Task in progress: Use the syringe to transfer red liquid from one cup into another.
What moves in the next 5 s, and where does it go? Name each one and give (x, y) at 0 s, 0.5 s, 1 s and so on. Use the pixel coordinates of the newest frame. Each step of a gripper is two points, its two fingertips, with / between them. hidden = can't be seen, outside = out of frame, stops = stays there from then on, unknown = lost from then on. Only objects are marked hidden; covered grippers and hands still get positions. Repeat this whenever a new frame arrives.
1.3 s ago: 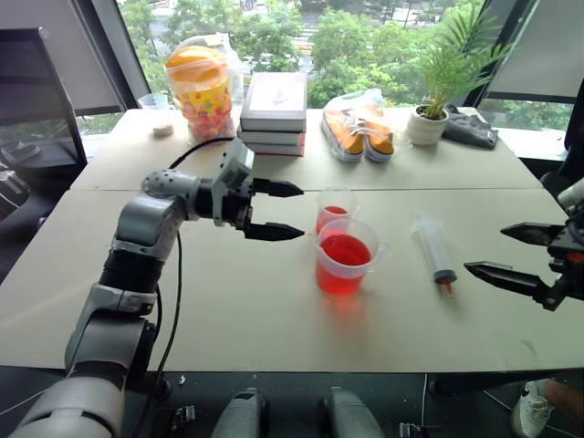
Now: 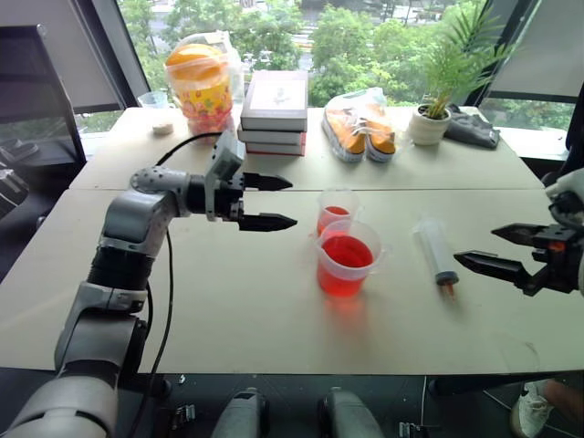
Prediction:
clear plastic syringe with orange tip: (436, 253) (439, 253) (444, 253) (452, 209) (415, 149) (366, 182) (350, 213) (348, 214) (349, 212) (351, 208) (348, 205)
left gripper: (297, 223)/(293, 185) (305, 222)/(300, 184) (308, 223)/(303, 185) (309, 218)/(302, 180) (315, 203)/(309, 165) (322, 197)/(320, 157) (346, 188)/(344, 161) (365, 179)/(364, 168) (366, 173)/(365, 167) (366, 163)/(364, 157) (358, 154)/(352, 127)
right gripper: (454, 255)/(491, 232) (431, 244)/(450, 231) (418, 240)/(426, 230) (425, 198)/(438, 188) (391, 137)/(421, 127) (345, 172)/(382, 160) (330, 206)/(363, 195) (328, 209)/(360, 198) (330, 207)/(362, 196) (332, 209)/(363, 198) (327, 207)/(360, 194)

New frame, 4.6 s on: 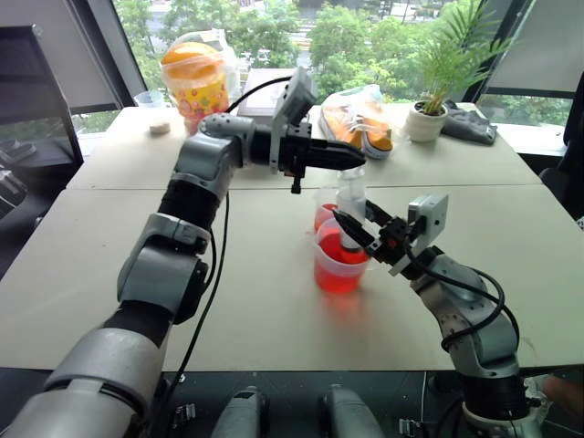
clear plastic syringe with orange tip: (351, 207) (348, 205) (359, 169) (352, 136) (339, 145) (337, 150) (335, 152) (333, 155) (332, 156) (329, 155) (327, 154)
left gripper: (366, 162)/(364, 155) (356, 152)/(349, 120) (314, 162)/(306, 129) (303, 164)/(292, 131) (345, 112)/(322, 84) (356, 102)/(344, 88) (355, 107)/(346, 95) (353, 114)/(345, 102) (352, 120)/(341, 107) (348, 125)/(330, 106) (344, 130)/(319, 106)
right gripper: (332, 210)/(363, 199) (325, 206)/(359, 193) (336, 171)/(372, 158) (333, 130)/(363, 121) (322, 141)/(350, 132) (320, 147)/(348, 138) (317, 149)/(345, 140) (316, 149)/(344, 140) (315, 148)/(343, 138) (312, 145)/(340, 135) (309, 142)/(338, 132)

